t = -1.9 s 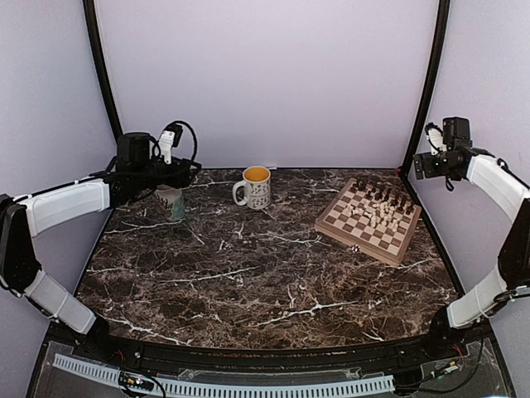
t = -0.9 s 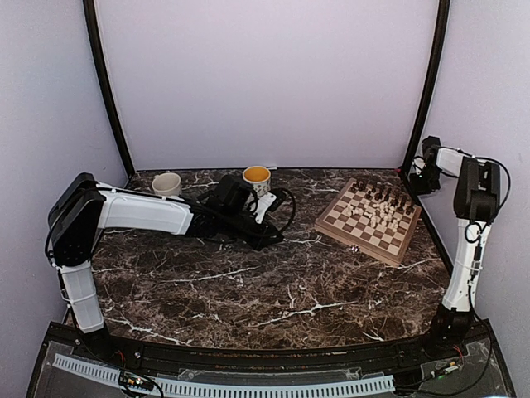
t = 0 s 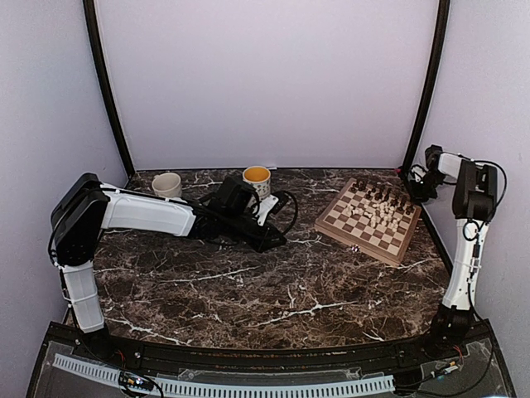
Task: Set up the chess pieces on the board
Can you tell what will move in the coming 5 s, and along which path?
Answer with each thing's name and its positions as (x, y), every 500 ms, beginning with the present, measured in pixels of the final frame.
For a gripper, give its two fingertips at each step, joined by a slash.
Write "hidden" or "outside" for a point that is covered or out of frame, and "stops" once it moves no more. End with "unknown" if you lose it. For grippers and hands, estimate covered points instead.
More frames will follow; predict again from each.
wooden chessboard: (369, 221) (357, 226) (343, 232) (343, 232) (342, 233) (336, 235) (322, 240) (306, 252) (288, 262) (284, 265) (284, 265)
white chess piece: (349, 212) (340, 213) (328, 214) (328, 214) (327, 214) (320, 215) (306, 221) (290, 233) (275, 240) stops
white pawn: (349, 207) (337, 208) (323, 208) (323, 208) (322, 209) (315, 210) (301, 214) (286, 226) (274, 232) stops
tall white chess piece: (375, 220) (364, 224) (351, 229) (351, 229) (350, 229) (343, 231) (329, 237) (311, 251) (293, 263) (288, 266) (288, 266)
white pawn: (362, 206) (353, 209) (343, 212) (343, 212) (341, 213) (335, 215) (322, 220) (306, 232) (293, 243) (289, 245) (289, 245)
robot's left gripper: (284, 242)/(285, 242) (279, 244)/(280, 244) (264, 240)/(265, 240) (269, 236)/(270, 236) (276, 232)/(277, 232) (279, 232)/(280, 232) (269, 238)/(269, 238) (252, 252)/(252, 252) (233, 254)/(233, 254) (227, 256)/(227, 256) (233, 223)/(248, 230)
robot's right gripper: (411, 202)/(411, 202) (407, 212)/(407, 212) (391, 225)/(391, 225) (393, 208)/(396, 209) (381, 211)/(383, 212) (367, 216)/(369, 217) (358, 221)/(359, 221) (346, 234)/(348, 235) (335, 250)/(337, 251) (343, 249)/(345, 250) (357, 199)/(364, 195)

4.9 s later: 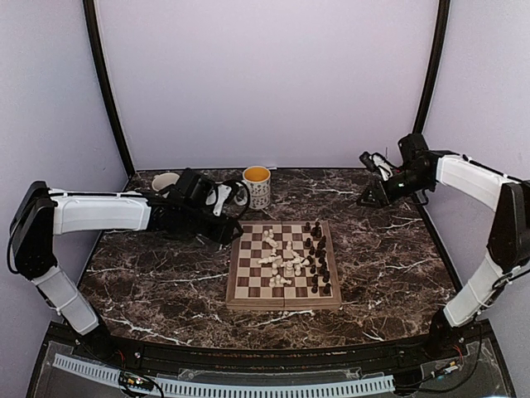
white chess piece: (272, 242) (272, 242) (272, 242) (271, 242) (270, 241) (270, 239) (268, 237) (269, 232) (268, 231) (267, 230) (275, 231)
robot's left gripper: (228, 227)/(243, 233) (258, 220)/(267, 224) (261, 231)/(269, 235) (262, 232)/(268, 234) (263, 233)/(267, 235) (261, 233)/(265, 235) (259, 232)/(263, 233) (261, 228)/(264, 228) (262, 225)/(265, 225) (261, 227)/(264, 226) (250, 223)/(253, 223)
robot's right gripper: (357, 203)/(364, 200) (357, 216)/(363, 210) (357, 213)/(363, 206) (357, 213)/(363, 206) (356, 215)/(363, 208) (354, 215)/(360, 209) (311, 205)/(317, 199) (283, 223)/(290, 216) (274, 235)/(281, 227) (272, 230)/(275, 228) (279, 230)/(280, 229)

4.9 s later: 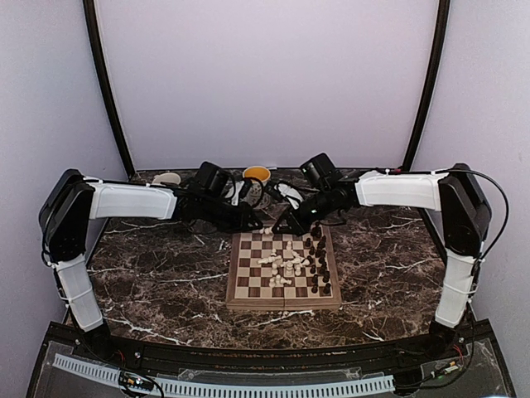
white chess piece: (267, 231) (300, 234) (306, 238) (307, 241) (307, 242) hidden hidden (241, 283) hidden hidden hidden
robot's left gripper: (257, 226)/(260, 226) (242, 218)/(246, 219) (242, 223)/(245, 225) (244, 225)/(248, 226) (239, 226)/(252, 230) (201, 196)/(215, 198) (173, 195)/(187, 195) stops
robot's right gripper: (274, 231)/(275, 229) (305, 234)/(306, 232) (312, 239)/(312, 236) (312, 241)/(313, 238) (313, 244)/(314, 242) (287, 243)/(287, 240) (261, 261)/(261, 259) (249, 280)/(249, 277) (246, 290)/(244, 284) (242, 293)/(240, 284) (240, 288)/(239, 284)

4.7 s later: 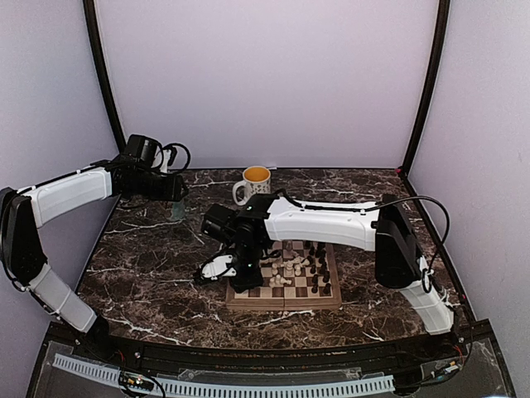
white pawn: hidden hidden hidden hidden (267, 235) (267, 235) (267, 235) (267, 234) (263, 231) (259, 228) (257, 228)
robot's right gripper: (239, 292)/(238, 286) (240, 284)/(240, 280) (241, 281)/(241, 277) (246, 276)/(244, 262) (272, 223)/(276, 215) (270, 231)/(274, 222) (268, 231)/(271, 223) (266, 235)/(269, 230) (263, 230)/(264, 228) (259, 228)/(260, 226) (257, 227)/(258, 225)

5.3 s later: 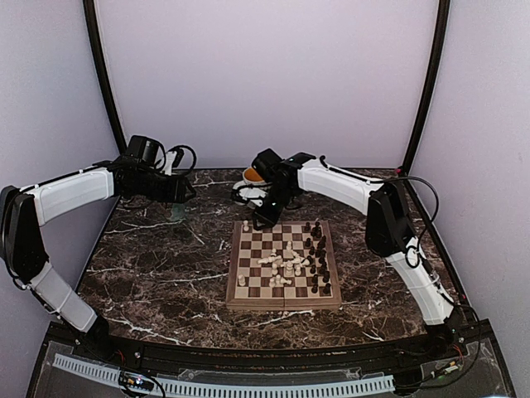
tall white chess piece: (288, 266) (288, 266) (288, 266) (288, 266) (288, 266) (282, 258) (263, 245) (247, 248) (244, 257) stops
robot's left gripper: (182, 194)/(195, 194) (190, 196)/(202, 197) (196, 194)/(207, 197) (198, 195)/(209, 198) (199, 196)/(210, 199) (200, 197)/(211, 200) (199, 197)/(210, 200) (193, 197)/(205, 199) stops
robot's right gripper: (256, 229)/(260, 221) (278, 229)/(280, 220) (281, 270)/(282, 257) (284, 270)/(285, 259) (289, 270)/(290, 264) (284, 261)/(284, 257) (261, 243)/(262, 239) (240, 250)/(241, 246) (241, 257)/(242, 254) stops

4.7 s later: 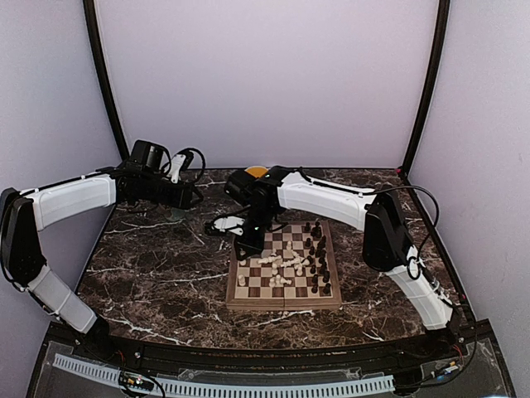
white pawn: (289, 245) (289, 245) (289, 245) (289, 245) (289, 245) (289, 245) (288, 244) (288, 244) (257, 234) stops
robot's left gripper: (190, 196)/(202, 198) (190, 196)/(202, 198) (189, 196)/(202, 199) (213, 197)/(223, 202) (262, 219)/(271, 227) (283, 238)/(291, 247) (285, 240)/(291, 246) (287, 239)/(289, 242) (263, 229)/(265, 232) (255, 230)/(258, 232) (256, 230)/(259, 232)
robot's right gripper: (240, 259)/(240, 256) (240, 261)/(241, 254) (243, 263)/(245, 253) (294, 231)/(297, 220) (327, 222)/(332, 214) (346, 206)/(354, 199) (346, 206)/(353, 200) (346, 206)/(353, 200) (346, 208)/(353, 201) stops

